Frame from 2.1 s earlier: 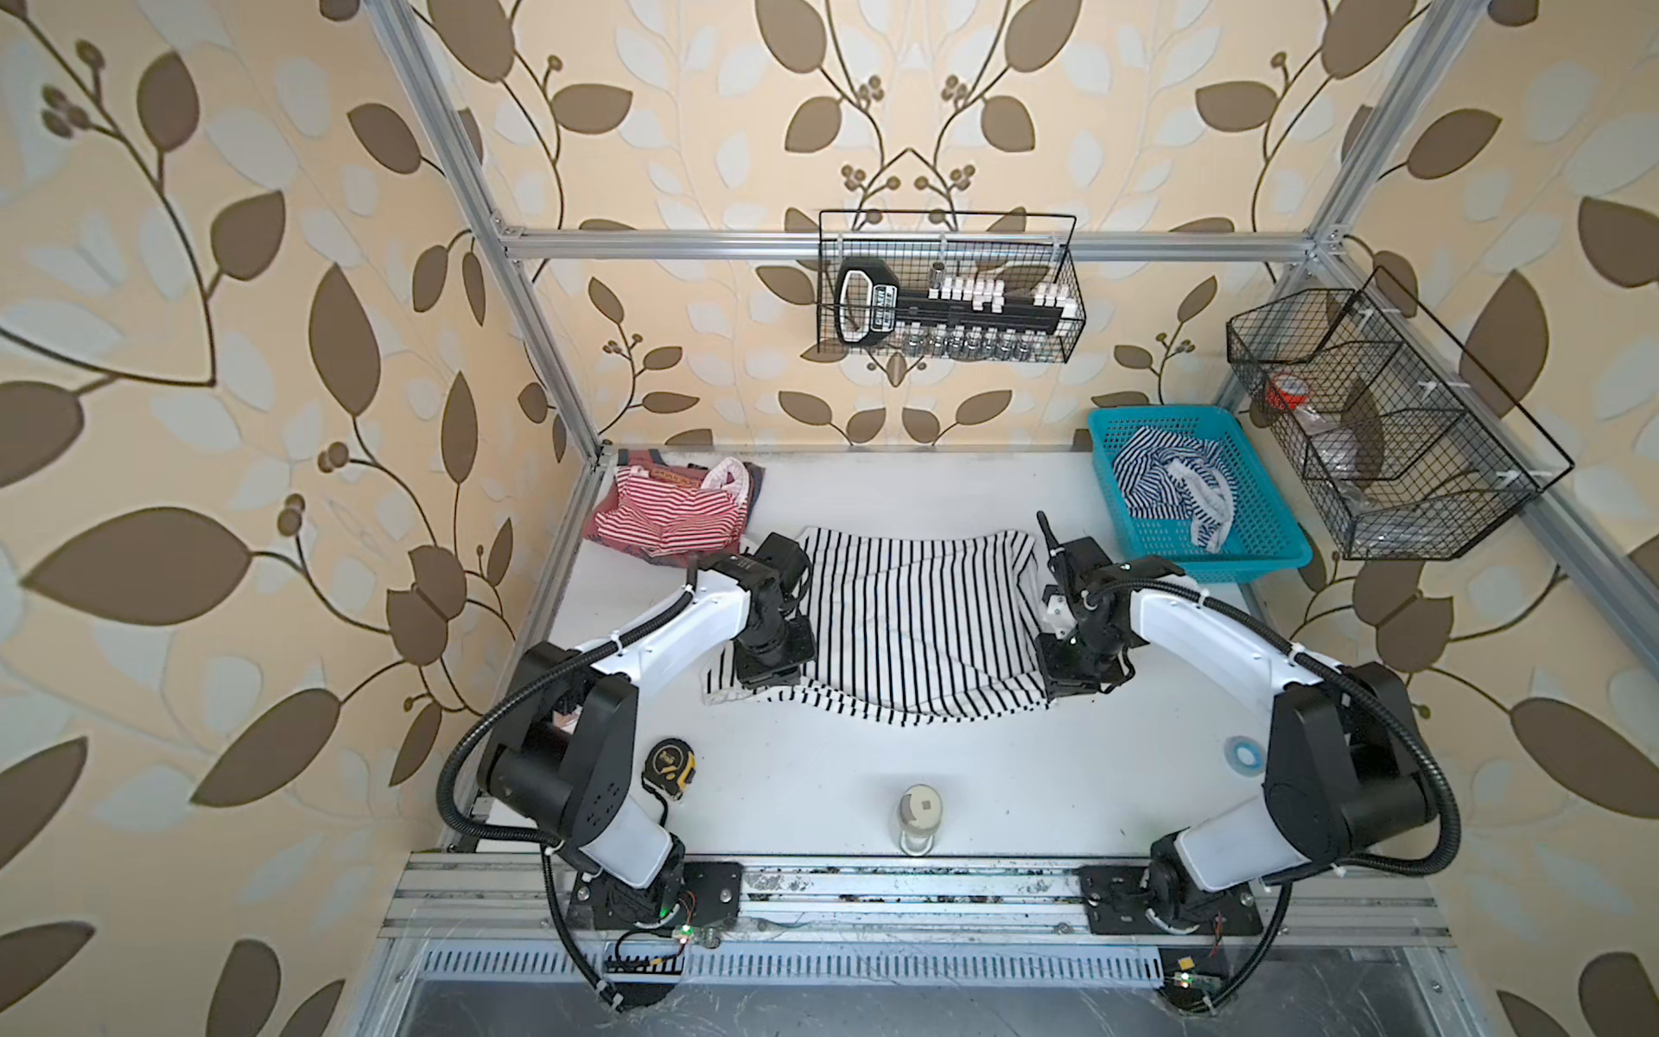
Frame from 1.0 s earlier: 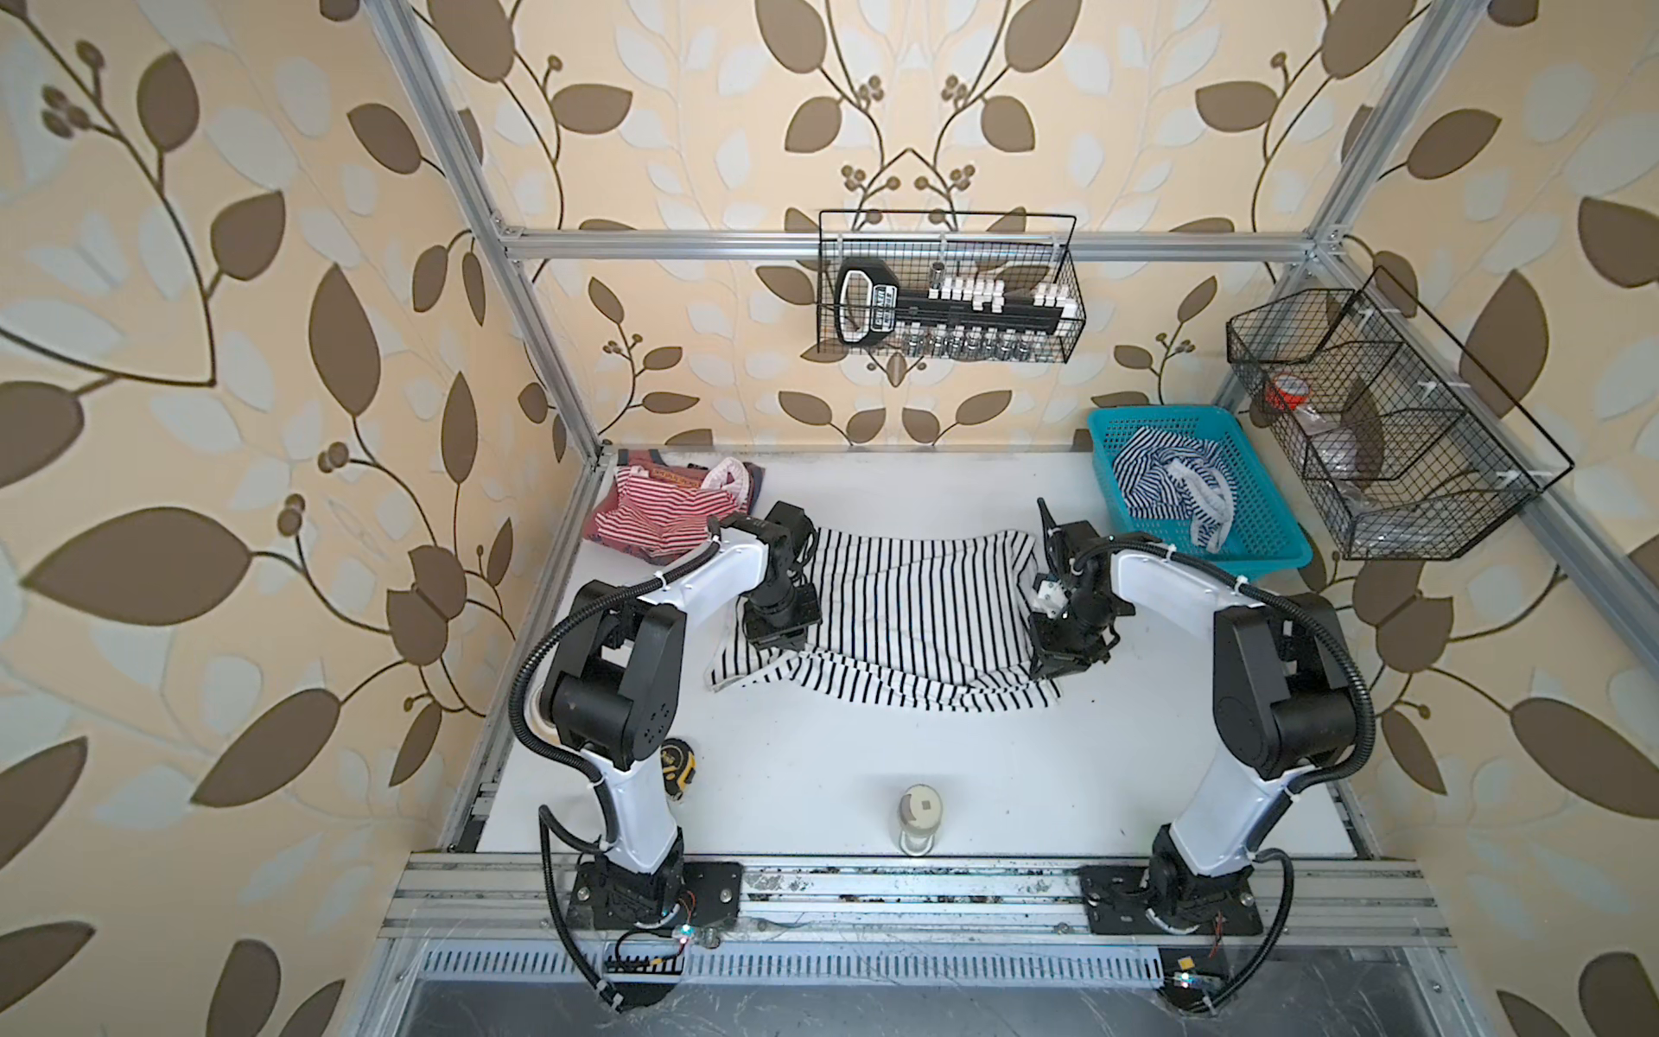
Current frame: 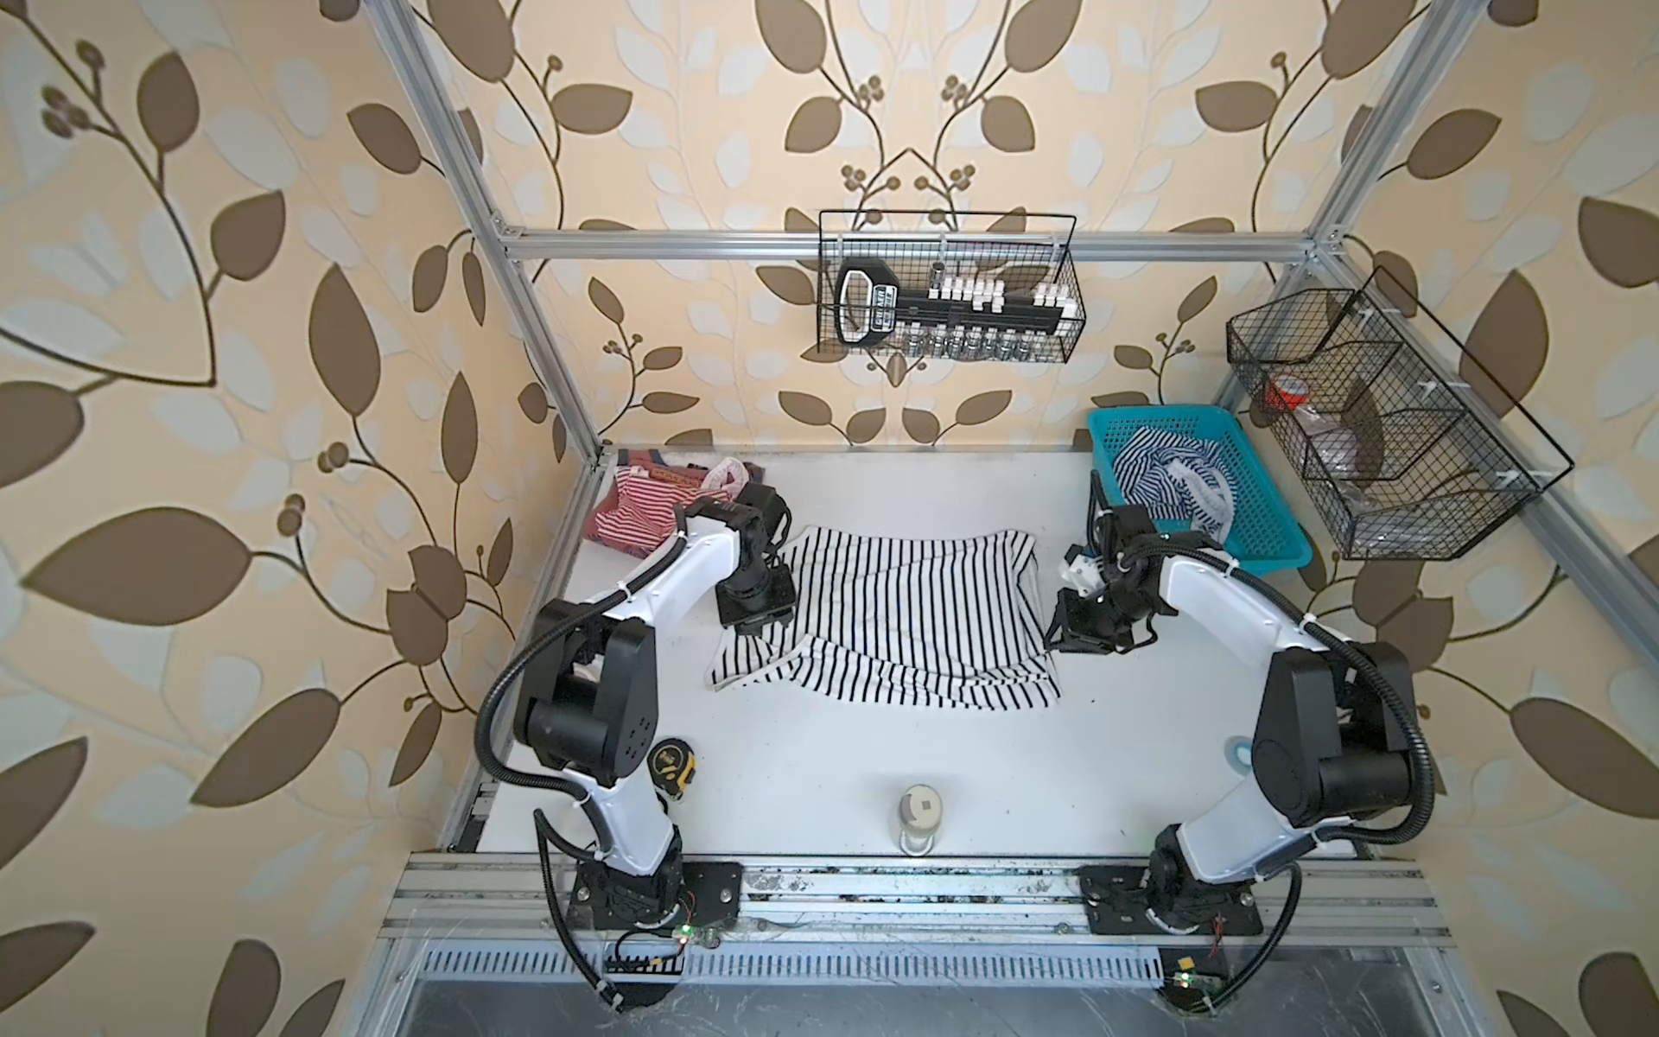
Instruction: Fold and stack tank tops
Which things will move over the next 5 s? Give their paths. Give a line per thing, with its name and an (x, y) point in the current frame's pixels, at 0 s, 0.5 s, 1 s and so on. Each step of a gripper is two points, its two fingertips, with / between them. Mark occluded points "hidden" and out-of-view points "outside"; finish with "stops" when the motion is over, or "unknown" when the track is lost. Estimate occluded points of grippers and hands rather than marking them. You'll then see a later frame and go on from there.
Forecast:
robot's left gripper: (763, 633)/(785, 626) (748, 694)/(749, 694) (745, 708)/(746, 707) (739, 674)/(739, 674) (722, 672)/(723, 672) (716, 678)/(717, 678) (769, 617)/(769, 617) (818, 631)/(819, 631) stops
robot's right gripper: (1044, 645)/(1057, 649) (1026, 689)/(1027, 689) (1020, 690)/(1021, 691) (1014, 659)/(1015, 659) (1018, 648)/(1018, 648) (1026, 644)/(1028, 645) (1053, 638)/(1064, 640) (1041, 683)/(1055, 684) (1048, 691)/(1054, 691) (1061, 692)/(1061, 692) (1077, 694)/(1078, 694)

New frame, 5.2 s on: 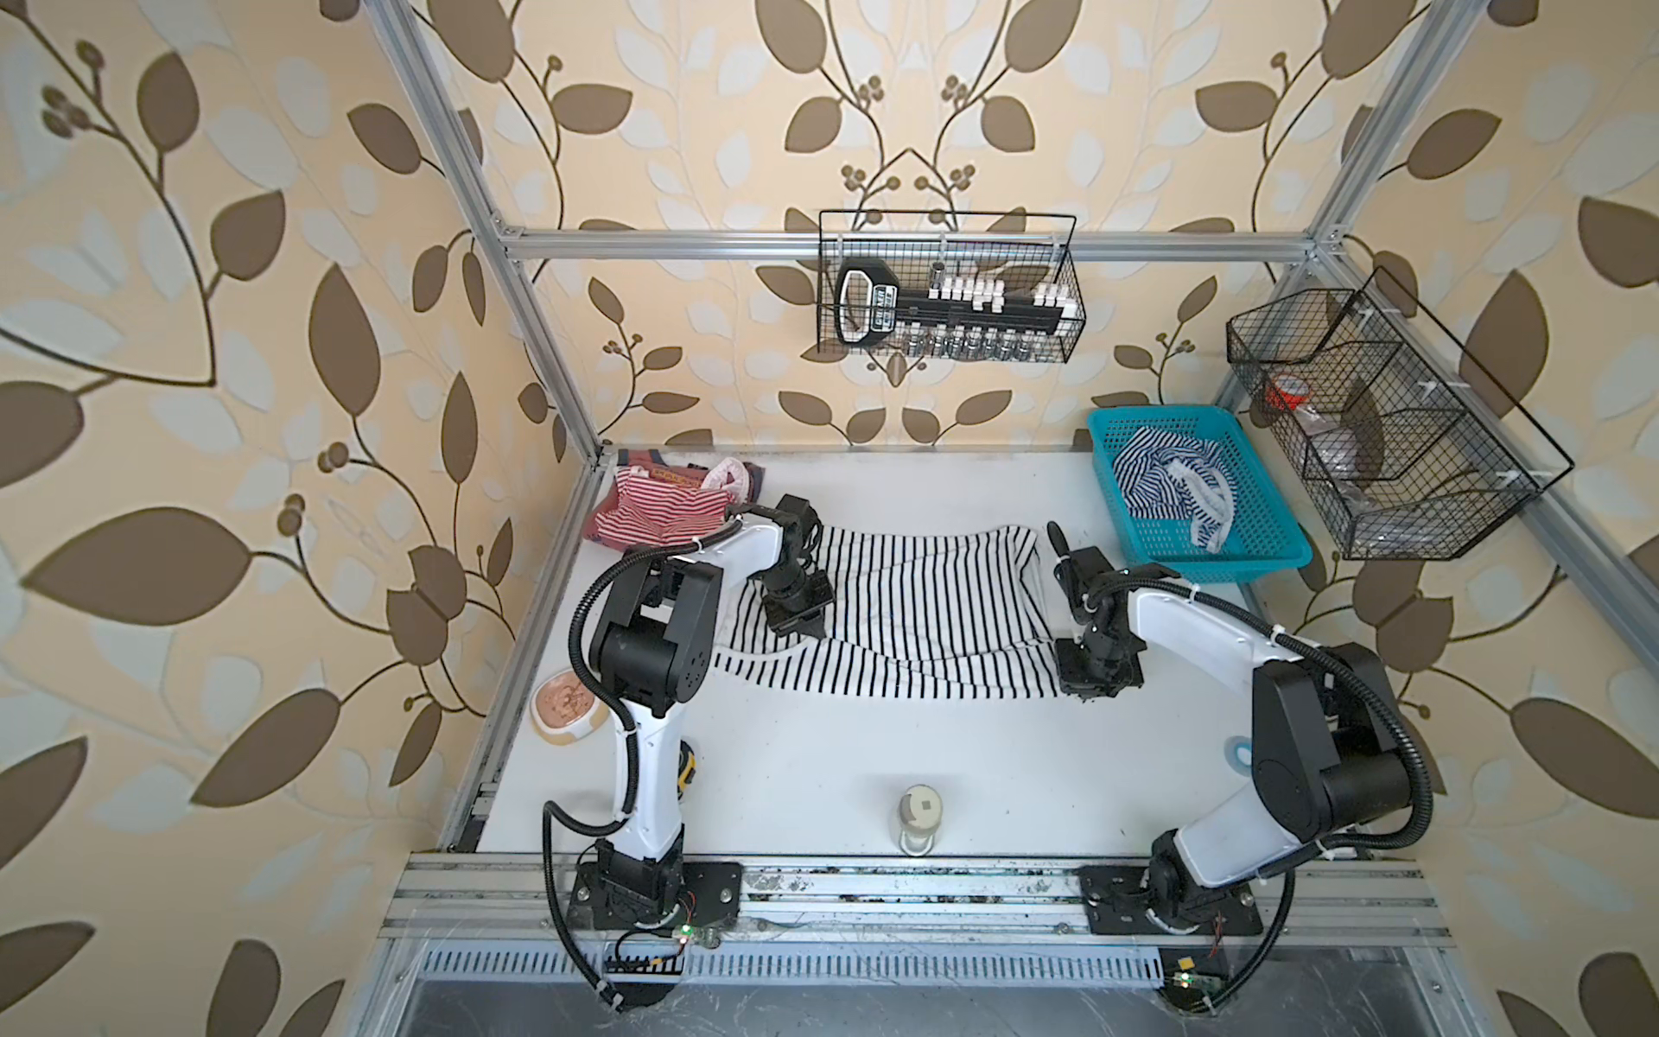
robot's left gripper: (820, 639)/(820, 638) (819, 637)/(820, 637) (800, 641)/(801, 641) (800, 534)/(801, 534) (773, 549)/(773, 549) (778, 535)/(779, 535) (786, 540)/(792, 536) (792, 536)/(799, 530) stops
robot's right gripper: (1083, 695)/(1084, 695) (1087, 706)/(1099, 706) (1063, 623)/(1075, 625) (1012, 547)/(1022, 552) (1007, 531)/(1017, 536) (1011, 536)/(1021, 542) (1008, 539)/(1019, 545) (1009, 540)/(1009, 541) (1009, 535)/(1009, 536) (1020, 540)/(1021, 541) (1031, 530)/(1031, 530)

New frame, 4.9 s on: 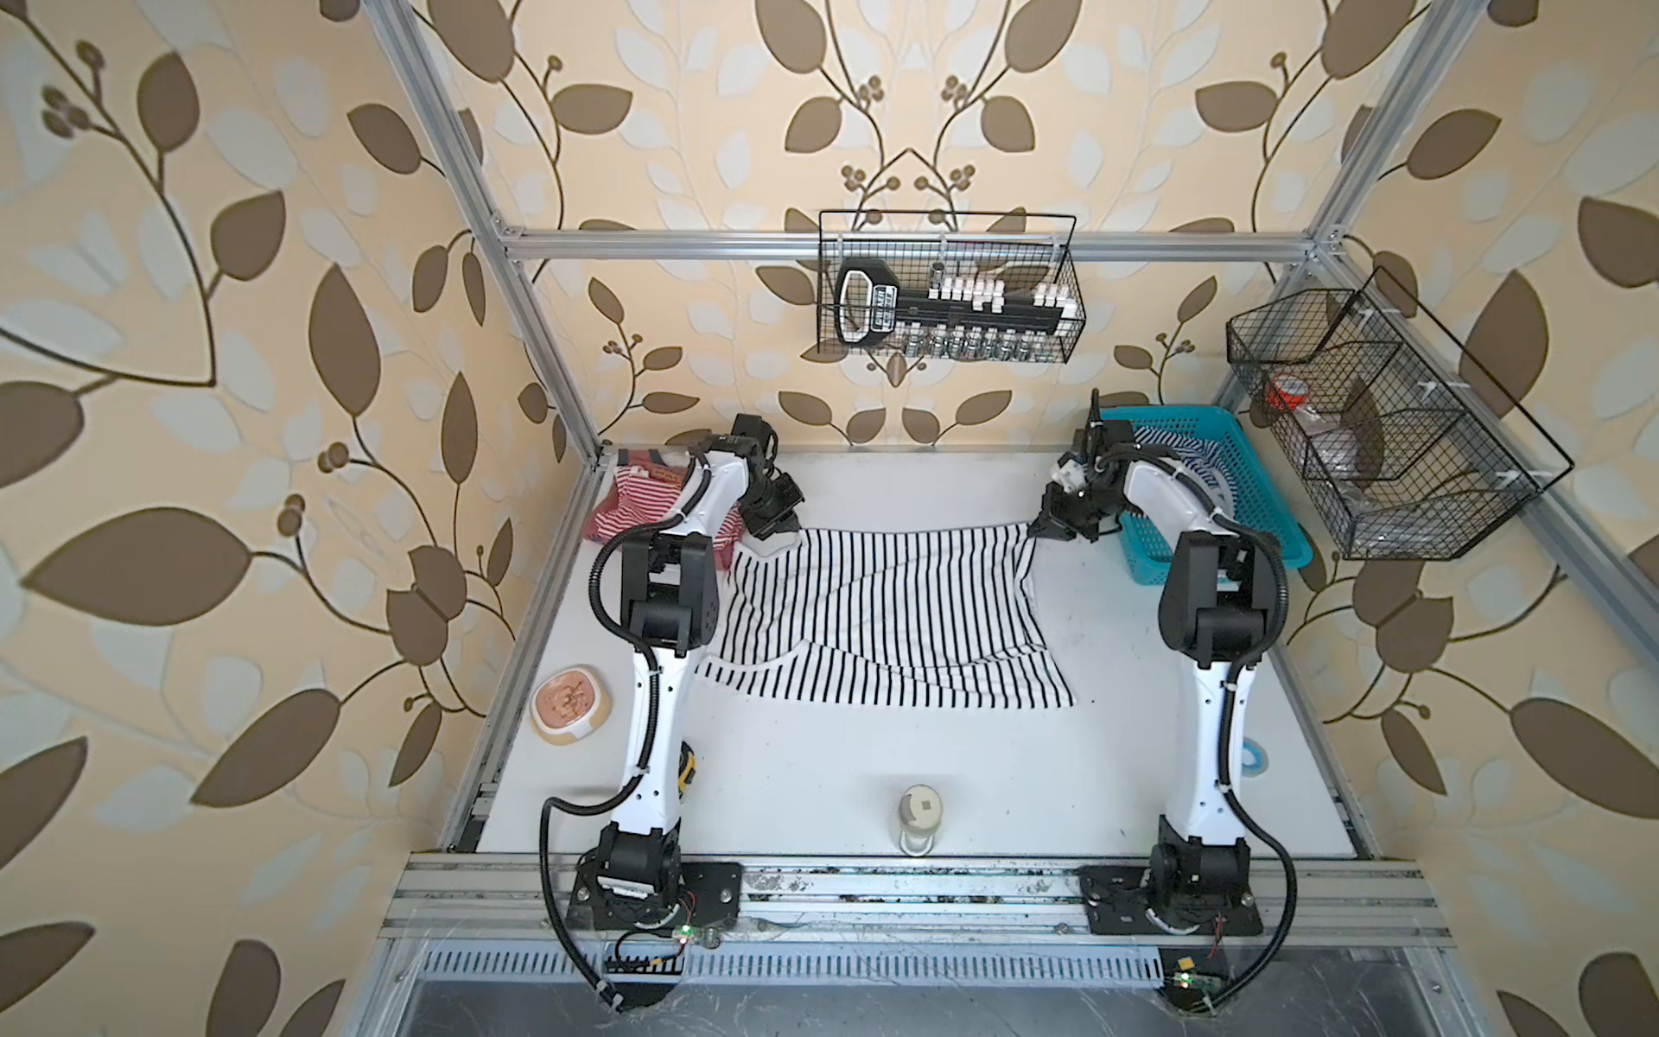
robot's left gripper: (798, 526)/(798, 526) (796, 521)/(796, 520) (795, 524)/(796, 524) (796, 524)/(796, 524) (797, 518)/(798, 517) (796, 511)/(796, 511) (790, 541)/(791, 541) (786, 561)/(786, 561) (785, 596)/(785, 596) (782, 615)/(797, 606) (797, 560)/(799, 559)
robot's right gripper: (1031, 531)/(1031, 531) (1034, 537)/(1038, 539) (1023, 523)/(1031, 528) (1016, 526)/(1017, 527) (1018, 519)/(1019, 519) (1017, 512)/(1017, 512) (1030, 531)/(1030, 531) (1037, 572)/(1037, 572) (1039, 602)/(1039, 602) (1046, 611)/(1053, 614) (1004, 564)/(1005, 564)

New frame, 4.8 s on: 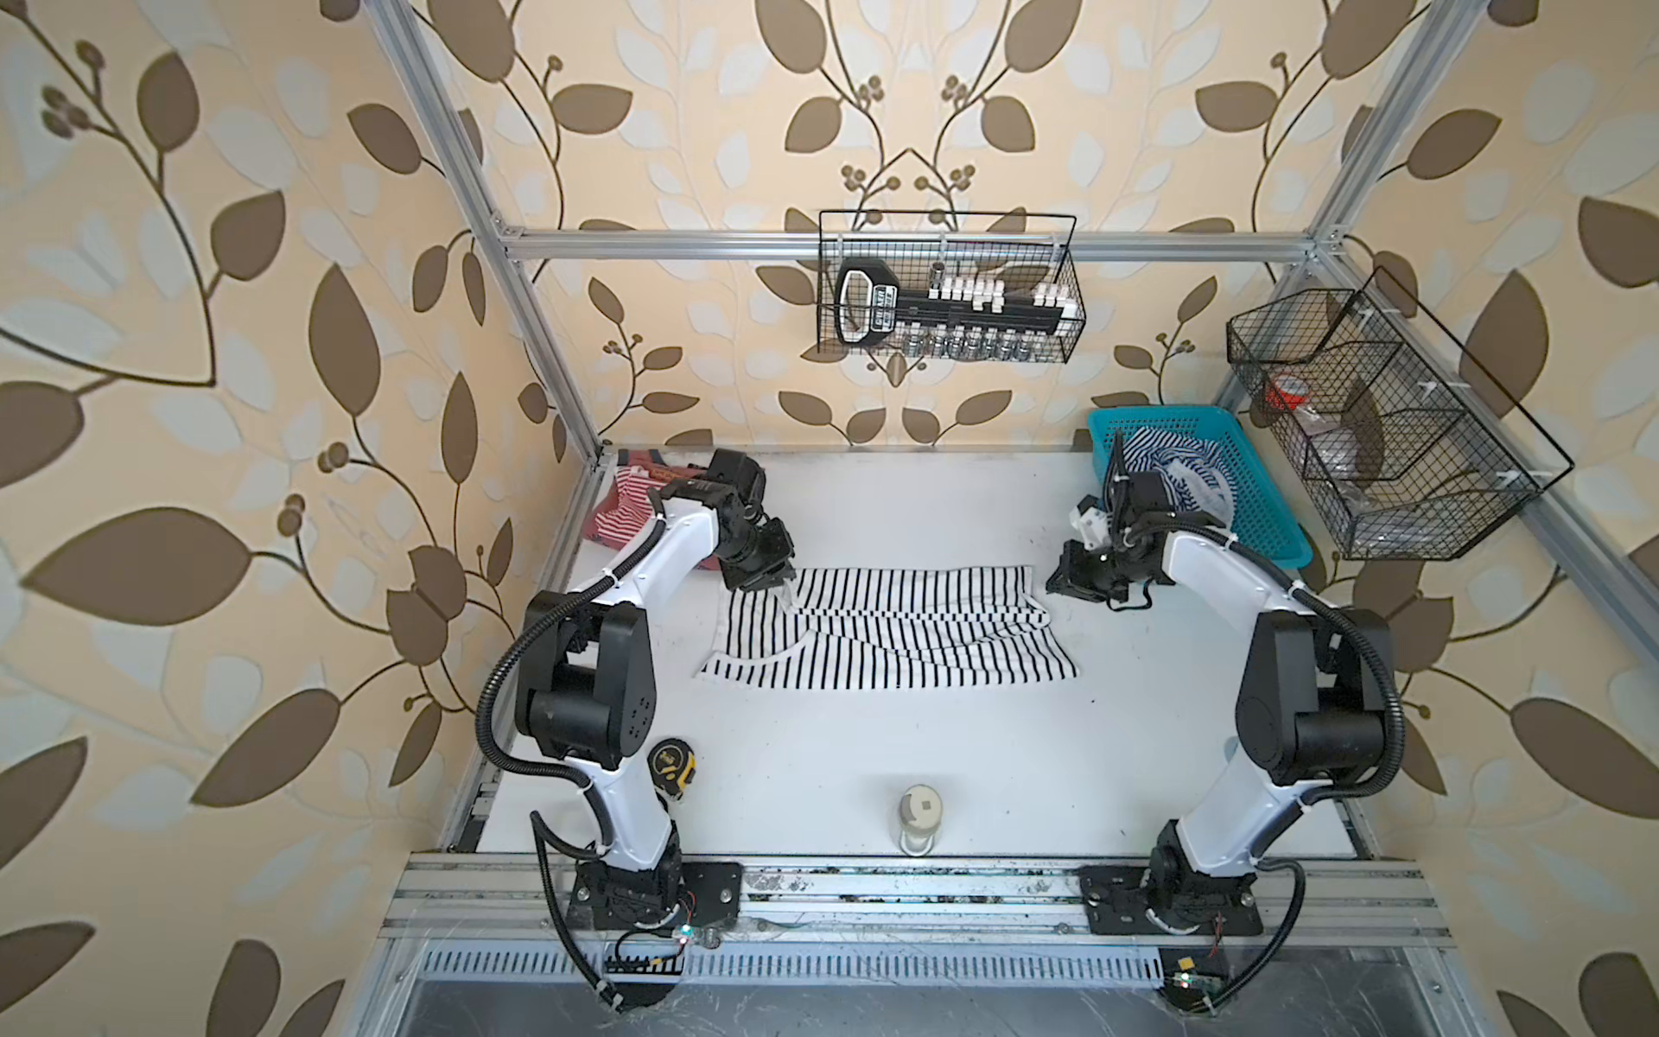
robot's left gripper: (784, 580)/(794, 574) (797, 585)/(797, 585) (800, 595)/(800, 594) (840, 549)/(840, 548) (887, 508)/(888, 508) (895, 480)/(895, 480) (886, 470)/(891, 464) (856, 446)/(856, 446) (830, 561)/(831, 561) (855, 539)/(855, 538) (864, 538)/(864, 538)
robot's right gripper: (1046, 586)/(1052, 588) (969, 594)/(969, 594) (1003, 625)/(1003, 626) (1013, 669)/(1013, 669) (974, 694)/(975, 694) (915, 704)/(916, 705) (919, 650)/(925, 654) (938, 594)/(941, 595) (923, 596)/(924, 596) (946, 612)/(947, 612) (948, 591)/(948, 591)

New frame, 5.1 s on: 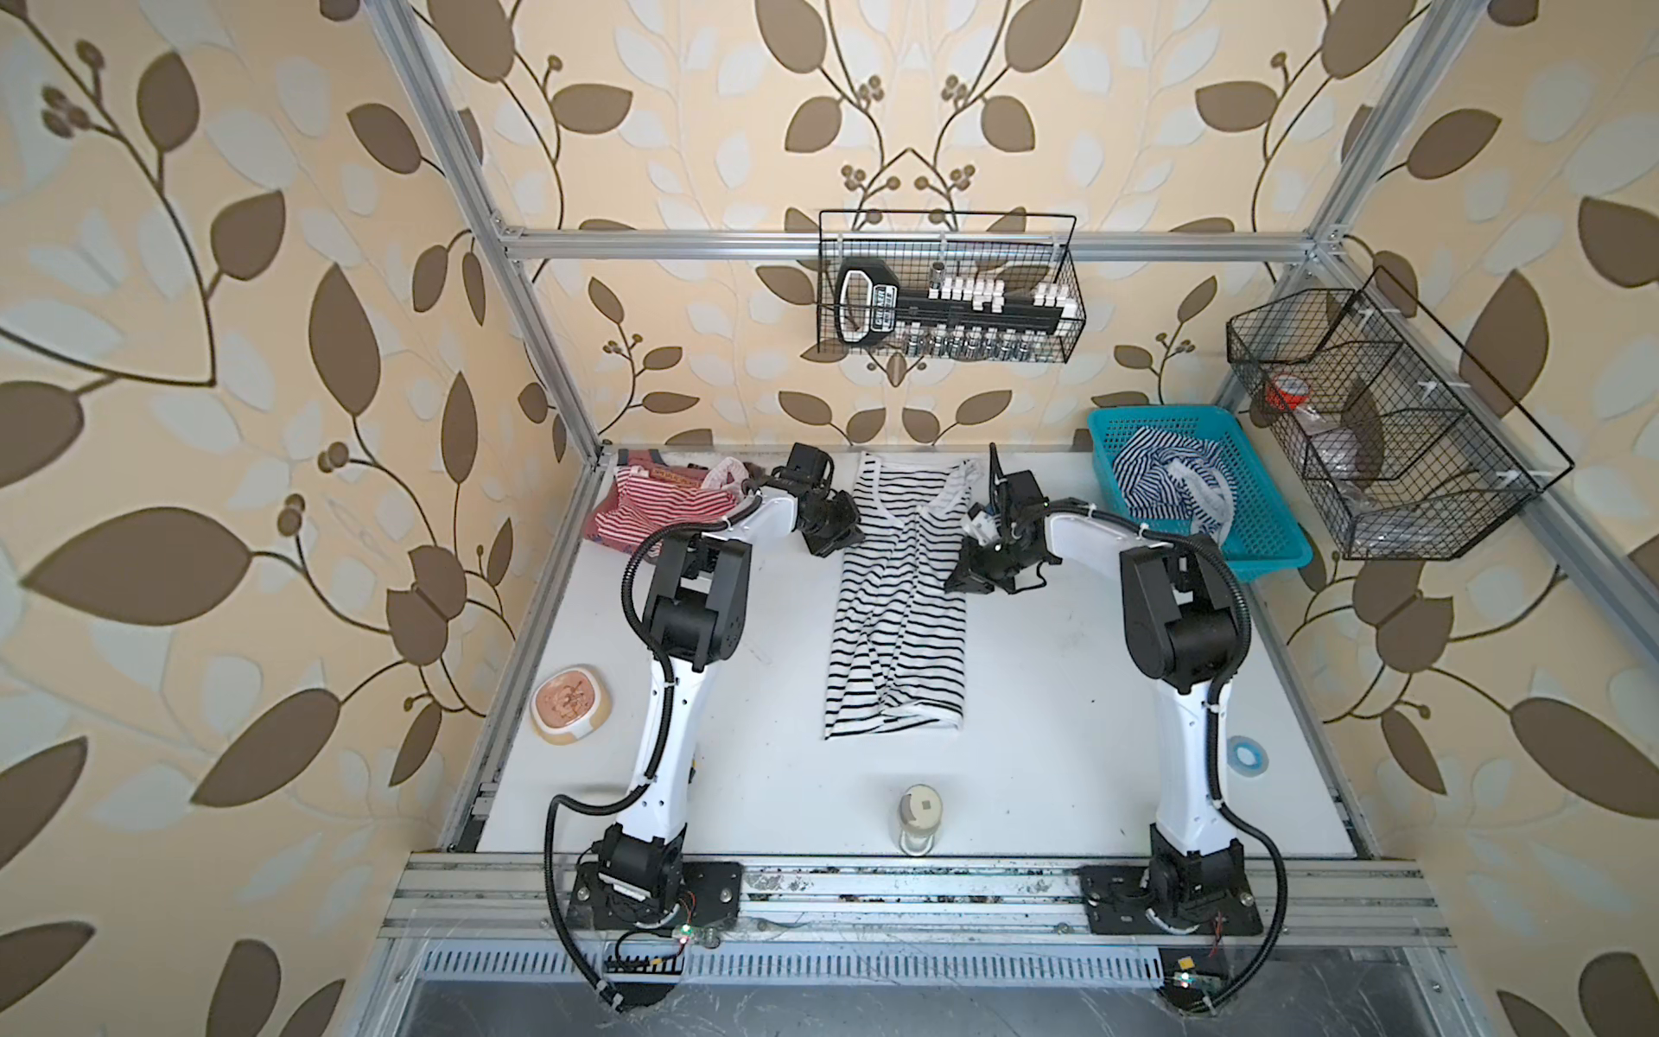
black and white striped tank top: (902, 599) (907, 601) (907, 601) (907, 601) (907, 601) (907, 601) (907, 601) (910, 589) (913, 573) (915, 559) (915, 552)
robot's left gripper: (864, 538)/(864, 538) (847, 541)/(852, 537) (795, 561)/(817, 551) (811, 692)/(841, 683) (821, 721)/(850, 710) (833, 741)/(862, 728) (853, 735)/(854, 735) (854, 718)/(854, 718) (860, 636)/(860, 636) (858, 587)/(858, 587) (855, 555)/(856, 555)
robot's right gripper: (947, 587)/(947, 587) (958, 586)/(960, 588) (983, 648)/(993, 650) (972, 699)/(994, 703) (969, 709)/(987, 713) (964, 717)/(980, 721) (970, 722)/(971, 722) (977, 710)/(977, 710) (979, 654)/(979, 654) (974, 604)/(974, 604) (966, 563)/(966, 563)

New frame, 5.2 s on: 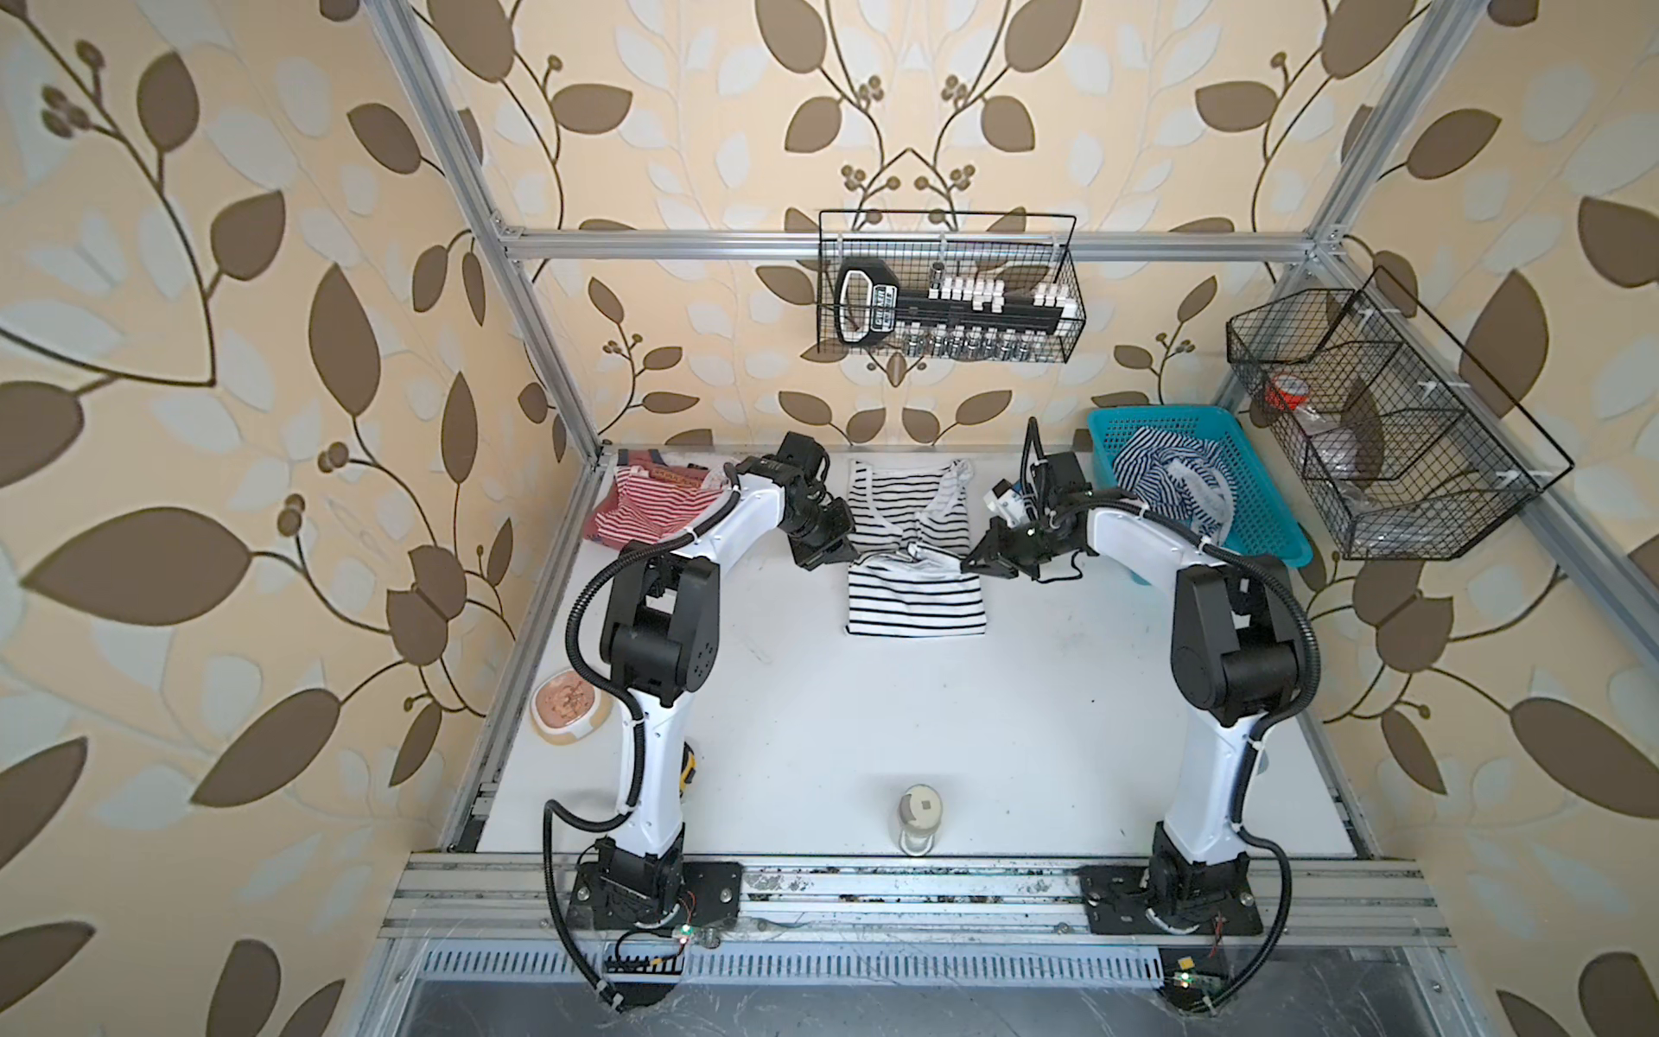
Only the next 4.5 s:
robot's left gripper: (856, 556)/(856, 556) (854, 563)/(855, 562) (842, 525)/(857, 513) (849, 550)/(850, 549) (864, 555)/(868, 552) (855, 546)/(858, 543) (836, 528)/(851, 517) (820, 616)/(842, 604) (832, 620)/(854, 608) (843, 629)/(863, 617)
robot's right gripper: (963, 566)/(963, 566) (959, 572)/(960, 572) (966, 539)/(976, 548) (960, 561)/(961, 562) (958, 566)/(959, 566) (957, 558)/(958, 559) (974, 538)/(984, 545) (978, 616)/(991, 625) (975, 617)/(988, 626) (967, 626)/(978, 633)

